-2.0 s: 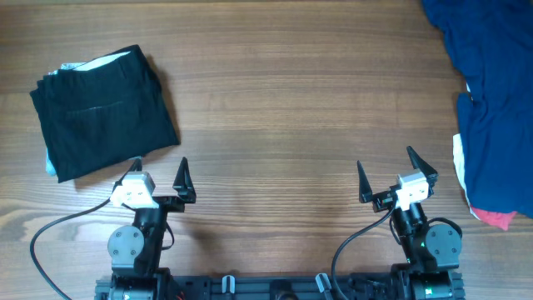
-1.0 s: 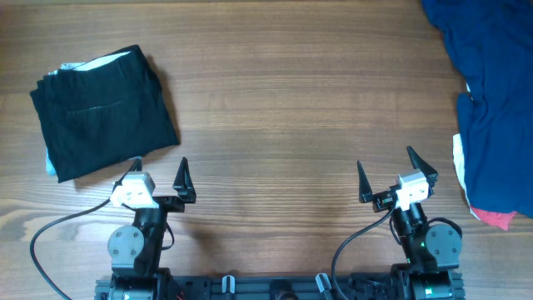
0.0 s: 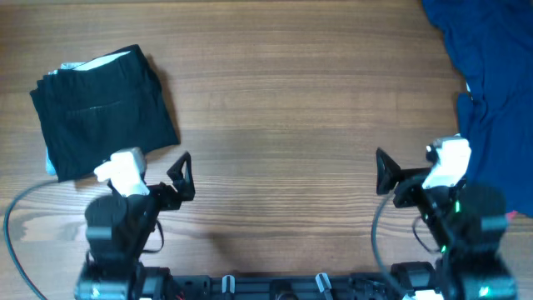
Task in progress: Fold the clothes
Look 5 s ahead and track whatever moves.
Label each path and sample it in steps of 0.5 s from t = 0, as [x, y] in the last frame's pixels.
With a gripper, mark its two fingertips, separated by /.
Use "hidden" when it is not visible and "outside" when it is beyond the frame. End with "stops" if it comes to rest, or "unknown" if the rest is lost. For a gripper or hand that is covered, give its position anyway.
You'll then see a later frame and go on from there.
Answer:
blue polo shirt: [501, 96] [501, 96] [501, 96] [501, 96] [501, 88] [500, 88] [500, 79] [469, 78] [393, 97] [366, 100] [366, 100]
red and white shirt: [504, 171] [504, 171] [504, 171] [504, 171] [504, 171] [504, 171] [504, 171] [488, 168] [459, 157] stops
robot's left gripper: [147, 161]/[189, 158] [151, 169]/[192, 158] [151, 169]/[192, 159] [151, 169]/[192, 159] [151, 167]/[192, 156] [151, 168]/[192, 157] [151, 168]/[192, 157] [151, 168]/[192, 157] [151, 167]/[192, 156] [165, 159]/[202, 150] [267, 157]/[295, 155]
robot's right gripper: [380, 150]/[428, 146] [436, 130]/[481, 151] [477, 166]/[496, 184] [486, 168]/[487, 168] [474, 95]/[474, 95] [457, 141]/[489, 163] [469, 170]/[469, 170] [410, 130]/[410, 130] [232, 101]/[238, 97] [433, 119]/[459, 136] [444, 150]/[462, 166]

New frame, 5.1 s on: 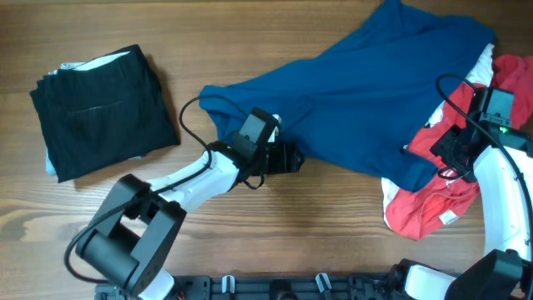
blue polo shirt: [366, 100] [366, 100] [366, 100] [362, 100] [338, 100] [315, 100] [296, 102] [296, 111] [287, 115] stops
red and white shirt: [458, 157] [458, 157] [458, 157] [458, 157] [458, 157] [458, 157] [463, 158] [485, 164] stops
robot's left gripper: [273, 160]/[301, 159] [270, 156]/[270, 156] [253, 157]/[279, 149] [263, 153]/[280, 147] [174, 126]/[179, 122] [219, 173]/[251, 157] [260, 176]/[291, 162] [234, 193]/[234, 193] [194, 179]/[194, 179] stops
robot's right gripper: [443, 151]/[462, 166] [442, 152]/[462, 166] [442, 153]/[462, 168] [442, 153]/[462, 168] [441, 156]/[459, 169] [427, 159]/[428, 159] [431, 163]/[431, 163] [476, 150]/[476, 150] [412, 134]/[431, 146] [401, 140]/[418, 150] [402, 144]/[402, 145]

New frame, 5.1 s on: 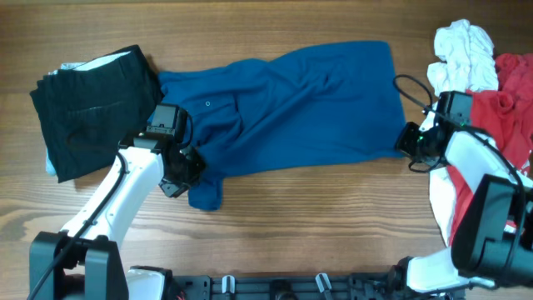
blue polo shirt: [287, 115] [291, 125] [293, 115] [289, 44] [291, 64] [300, 107] [300, 107] [301, 100] [301, 94] [303, 96] [309, 104]
robot's left gripper: [194, 178]/[194, 178] [133, 110]/[133, 110] [118, 65]/[118, 65] outside [235, 151]/[235, 151] [229, 183]/[252, 186] [209, 189]/[226, 183] [225, 178]/[225, 178] [209, 141]/[209, 141] [272, 140]/[272, 140] [195, 103]/[195, 103]
robot's right gripper: [403, 146]/[403, 146] [530, 80]/[530, 80] [511, 41]/[512, 42] outside [456, 128]/[456, 128] [461, 134]/[461, 134] [461, 133]/[461, 133] [461, 133]/[461, 133] [460, 134]/[461, 135] [460, 134]/[461, 134] [467, 124]/[467, 125]

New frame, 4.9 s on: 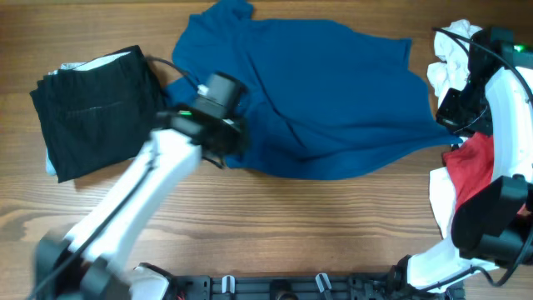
blue polo shirt: [306, 97] [316, 123] [316, 129] [316, 129] [317, 129] [318, 129] [309, 125] stops
stack of folded dark clothes: [103, 113] [103, 113] [103, 113] [64, 113] [60, 114] stops
robot's left gripper: [237, 144]/[237, 144] [126, 128]/[126, 128] [174, 113]/[174, 113] [87, 137]/[87, 137] [200, 158]/[214, 149] [254, 163]/[255, 163] [154, 132]/[154, 132] [215, 96]/[223, 93] [192, 116]/[211, 107] [205, 133]/[224, 135] [210, 131]/[225, 133]
robot's right gripper: [455, 133]/[456, 133] outside [493, 108]/[493, 108] [493, 108]/[493, 108] [493, 108]/[493, 108] [492, 109]/[493, 109] [475, 102]/[476, 102] [470, 106]/[471, 106] stops

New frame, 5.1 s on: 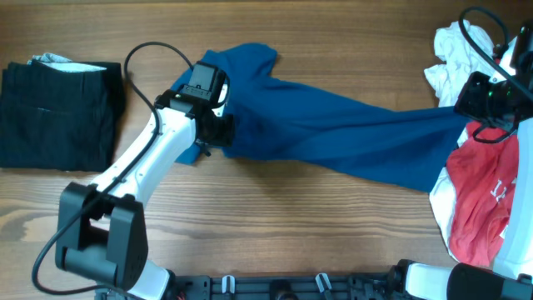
blue polo shirt: [308, 121] [306, 120] [266, 153] [272, 99] [287, 63] [290, 87] [291, 103] [291, 107] [291, 107] [290, 106] [285, 104]
robot's left gripper: [214, 133]/[225, 135] [195, 106]/[195, 106] [85, 132]/[85, 132] outside [135, 15]/[135, 15] [200, 174]/[200, 174] [183, 181]/[212, 171] [156, 125]/[186, 109] [157, 120]/[182, 107] [159, 118]/[180, 107] [156, 100]/[156, 100]
robot's right gripper: [470, 106]/[470, 106] [472, 106]/[472, 106] outside [472, 27]/[472, 27] [502, 16]/[502, 16] [429, 158]/[429, 158] [451, 167]/[451, 167] [446, 164]/[446, 164] stops

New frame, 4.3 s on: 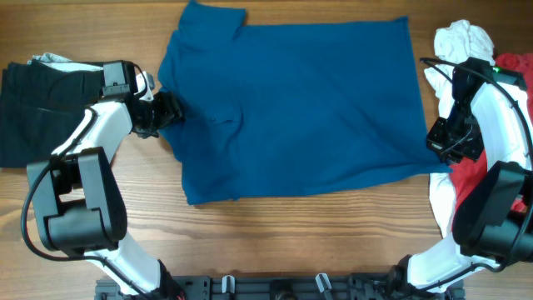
blue polo shirt: [291, 107] [287, 105] [282, 103] [280, 102] [280, 102] [281, 102] [275, 108] stops
robot's left gripper: [158, 119]/[181, 107] [167, 109]/[167, 109] [122, 77]/[124, 76] [141, 156]/[170, 134] [144, 152]/[164, 133] [174, 145]/[174, 145] [116, 145]/[116, 145] [100, 153]/[119, 137] [174, 200]/[193, 189] [178, 210]/[196, 202] [188, 203]/[188, 203]

